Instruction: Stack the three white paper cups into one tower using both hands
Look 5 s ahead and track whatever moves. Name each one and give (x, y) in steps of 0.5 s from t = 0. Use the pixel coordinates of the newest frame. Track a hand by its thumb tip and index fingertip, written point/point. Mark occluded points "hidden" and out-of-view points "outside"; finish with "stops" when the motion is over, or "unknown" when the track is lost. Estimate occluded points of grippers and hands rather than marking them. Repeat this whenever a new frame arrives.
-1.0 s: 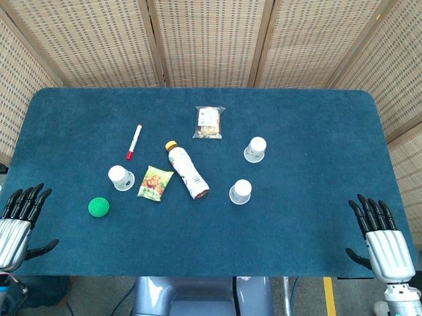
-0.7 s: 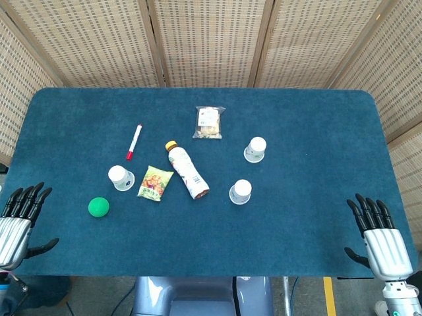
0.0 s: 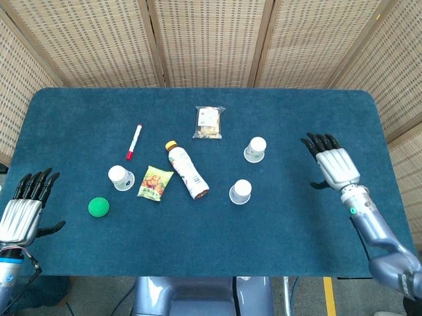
white paper cup: (255, 149) (255, 149) (255, 149) (244, 151) (232, 167) (224, 203) (228, 210) (230, 212) stops
left robot hand: (65, 222)/(59, 173) (63, 215)/(56, 167) (60, 213)/(52, 165) (62, 215)/(55, 167) (65, 220)/(59, 171) (66, 224)/(61, 174) (68, 225)/(65, 176) (69, 226)/(65, 177) (71, 218)/(70, 169) (99, 198)/(108, 153) (121, 189)/(138, 151)
right robot hand: (311, 184)/(301, 139) (277, 161)/(267, 120) (257, 157)/(251, 132) (247, 159)/(242, 140) (236, 177)/(226, 157) (229, 213)/(212, 193) (230, 219)/(211, 201) (233, 220)/(210, 199) (263, 203)/(244, 178) (334, 195)/(322, 151) (339, 226)/(338, 180)

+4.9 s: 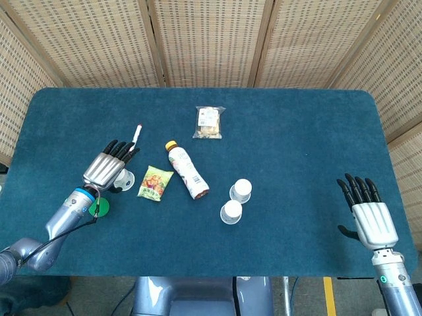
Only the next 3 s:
white paper cup: (121, 178) (121, 178) (122, 178) (152, 174) (210, 184) (237, 195) (241, 195)
left robot hand: (121, 189)/(139, 149) (119, 190)/(134, 158) (118, 187)/(128, 161) (147, 183)/(156, 161) (202, 191)/(219, 172) (228, 202)/(249, 183) (233, 203)/(267, 173)
right robot hand: (338, 226)/(338, 180) (340, 226)/(340, 180) (341, 226)/(341, 179) (341, 226)/(341, 179) (345, 224)/(347, 177) (350, 222)/(355, 174) (351, 222)/(357, 174)

